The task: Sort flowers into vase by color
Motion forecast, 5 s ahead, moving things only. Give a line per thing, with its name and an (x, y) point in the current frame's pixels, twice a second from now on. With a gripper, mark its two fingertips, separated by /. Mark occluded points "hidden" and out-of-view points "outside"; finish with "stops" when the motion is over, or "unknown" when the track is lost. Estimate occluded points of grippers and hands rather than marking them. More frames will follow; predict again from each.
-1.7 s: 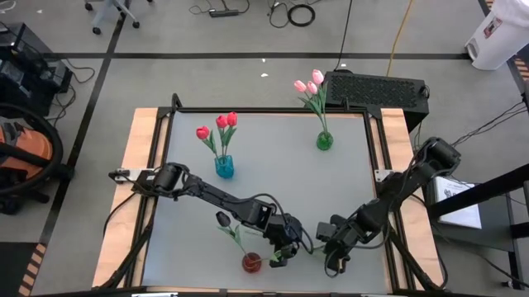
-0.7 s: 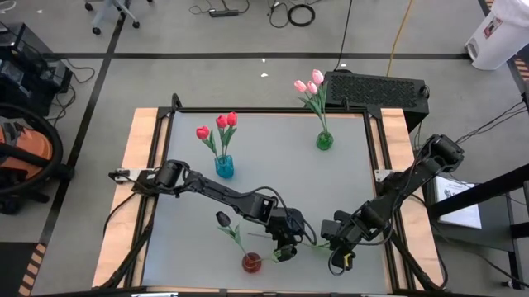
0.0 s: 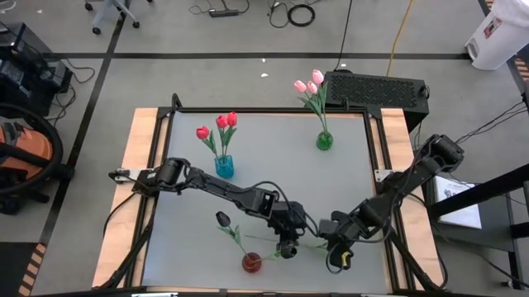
black tulip: (298, 244) (296, 243) (294, 241) (293, 240) (293, 237) (293, 234) (291, 223) (287, 206) (286, 190) (285, 169) (278, 156)
robot's left gripper: (297, 239)/(297, 245) (297, 239)/(297, 245) (297, 239)/(297, 245) (297, 242)/(297, 242) (297, 241)/(297, 242) (296, 236)/(296, 237) (300, 224)/(300, 225) (295, 204)/(295, 204) (293, 188)/(293, 189) (291, 169)/(291, 169) (282, 160)/(282, 160)
robot's right gripper: (328, 250)/(328, 250) (322, 248)/(322, 247) (320, 247)/(320, 247) (319, 248)/(319, 248) (317, 249)/(317, 244) (319, 250)/(319, 242) (311, 234)/(310, 226) (320, 217)/(318, 210) (347, 203)/(342, 195) (353, 190)/(348, 180) (342, 198)/(338, 188)

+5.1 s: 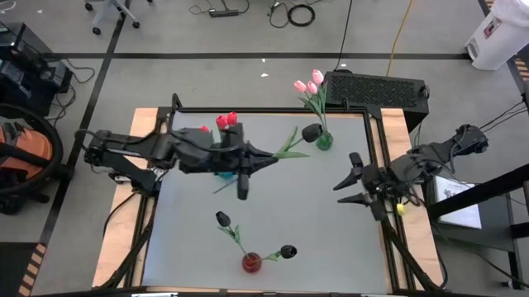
black tulip: (276, 154) (254, 153) (224, 141) (183, 138) (165, 143) (170, 157) (180, 172) (186, 181) (199, 186) (221, 187) (236, 188)
robot's left gripper: (278, 158)/(278, 159) (254, 159)/(254, 159) (222, 146)/(222, 147) (183, 144)/(183, 144) (164, 152)/(164, 153) (172, 162)/(172, 162) (182, 178)/(183, 179) (186, 192)/(187, 192) (197, 192)/(197, 193) (222, 193)/(222, 194) (240, 192)/(241, 192)
robot's right gripper: (338, 201)/(334, 190) (322, 210)/(319, 200) (314, 215)/(312, 204) (314, 215)/(311, 205) (314, 215)/(311, 204) (314, 215)/(311, 204) (314, 215)/(311, 204) (315, 222)/(310, 212) (310, 237)/(304, 227) (302, 231)/(296, 222) (304, 230)/(298, 222)

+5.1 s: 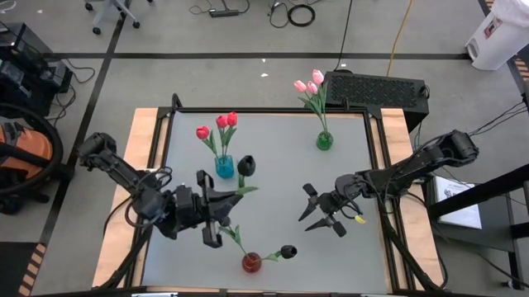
black tulip: (238, 188) (250, 214) (257, 220) (263, 227) (270, 231) (277, 230) (280, 232) (282, 234) (284, 234) stops
robot's left gripper: (242, 194)/(242, 194) (254, 219)/(254, 220) (262, 227)/(262, 228) (262, 232)/(262, 232) (273, 236)/(273, 237) (278, 232)/(279, 232) (282, 231)/(282, 231) (283, 236)/(284, 237) (285, 234)/(286, 235) stops

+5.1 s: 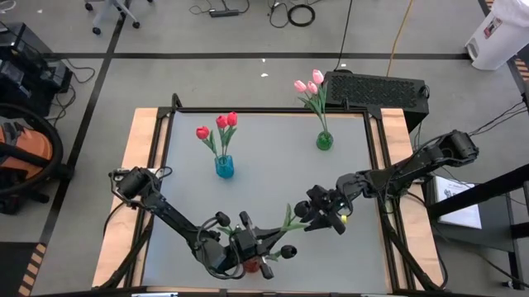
robot's left gripper: (286, 230)/(286, 231) (286, 230)/(286, 231) (286, 230)/(286, 231) (286, 230)/(286, 231) (286, 230)/(286, 231) (286, 230)/(286, 231) (286, 231)/(286, 232) (284, 234)/(285, 235) (281, 233)/(284, 240) (269, 245)/(271, 253) (264, 244)/(267, 253)
robot's right gripper: (304, 230)/(300, 224) (302, 222)/(296, 215) (303, 226)/(295, 218) (300, 225)/(293, 216) (292, 229)/(285, 221) (286, 229)/(282, 223) (283, 224)/(283, 224) (283, 224)/(283, 224) (284, 225)/(284, 225) (284, 223)/(284, 223) (281, 216)/(281, 216)

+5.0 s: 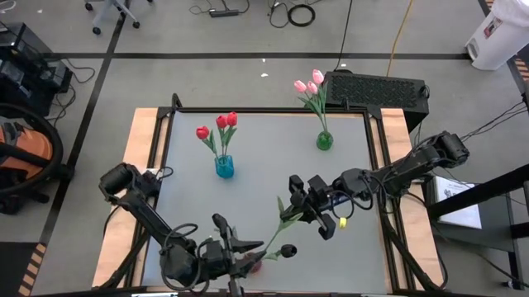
black tulip: (281, 226) (279, 220) (274, 221) (273, 219) (272, 223) (269, 225) (266, 228) (264, 230) (261, 233) stops
robot's left gripper: (264, 244)/(267, 253) (247, 240)/(248, 250) (213, 249)/(214, 260) (199, 248)/(201, 257) (208, 251)/(209, 259) (207, 250)/(208, 258) (207, 250)/(208, 258) (210, 246)/(211, 254) stops
robot's right gripper: (281, 216)/(281, 216) (278, 211)/(278, 211) (273, 214)/(273, 214) (272, 208)/(272, 208) (271, 214)/(271, 214) (266, 220)/(266, 220) (262, 220)/(262, 220) (261, 224)/(261, 224) (258, 227)/(258, 227) (255, 230)/(255, 230) (255, 231)/(255, 230)

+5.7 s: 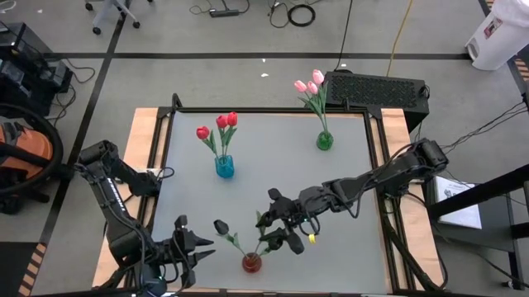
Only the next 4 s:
robot's right gripper: (259, 238)/(256, 227) (264, 239)/(259, 223) (266, 236)/(261, 221) (267, 236)/(263, 221) (267, 236)/(263, 221) (270, 242)/(263, 222) (279, 231)/(271, 212) (309, 217)/(298, 197) (340, 193)/(330, 173)

